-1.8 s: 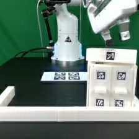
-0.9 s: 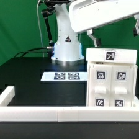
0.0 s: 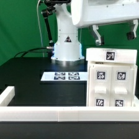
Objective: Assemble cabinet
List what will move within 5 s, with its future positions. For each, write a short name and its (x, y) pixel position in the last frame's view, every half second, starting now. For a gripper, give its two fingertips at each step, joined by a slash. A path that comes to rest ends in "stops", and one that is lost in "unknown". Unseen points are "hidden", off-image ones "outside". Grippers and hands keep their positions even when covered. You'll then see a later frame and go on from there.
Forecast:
white cabinet top: (111, 56) (111, 56) (111, 56) (112, 56) (113, 56) (114, 56) (115, 56) (112, 55) (112, 55) (113, 55) (114, 56)
gripper: (103, 44)/(129, 39) (109, 47)/(124, 45) (109, 54)/(118, 52) (110, 54)/(116, 53) (106, 54)/(118, 52) (103, 55)/(121, 53) (102, 55)/(123, 52) (101, 55)/(122, 51) (103, 55)/(121, 51) (107, 54)/(118, 51) (111, 54)/(114, 52)

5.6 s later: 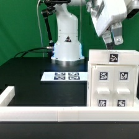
gripper: (111, 51)/(118, 46) (111, 46)/(120, 39) (105, 47)/(130, 38) (103, 47)/(134, 38) (103, 45)/(134, 41) (106, 45)/(129, 43) (115, 46)/(119, 47) (118, 51)/(112, 52) (115, 56)/(111, 55) (113, 56)/(111, 55) (107, 56)/(116, 55)

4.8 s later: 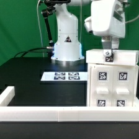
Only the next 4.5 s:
white cabinet top: (112, 57) (114, 57) (115, 58) (114, 57) (112, 57) (111, 56) (114, 56) (113, 56) (110, 56) (108, 57)
white cabinet body with doors: (112, 88) (112, 88) (113, 88) (113, 87) (113, 87) (113, 87) (113, 86) (110, 86) (107, 86) (106, 87)
gripper: (109, 56)/(114, 55) (104, 56)/(119, 56) (102, 56)/(123, 55) (100, 56)/(123, 55) (100, 55)/(121, 53) (104, 55)/(123, 54) (109, 55)/(122, 53) (114, 54)/(118, 54) (115, 54)/(110, 55) (116, 53)/(110, 56)

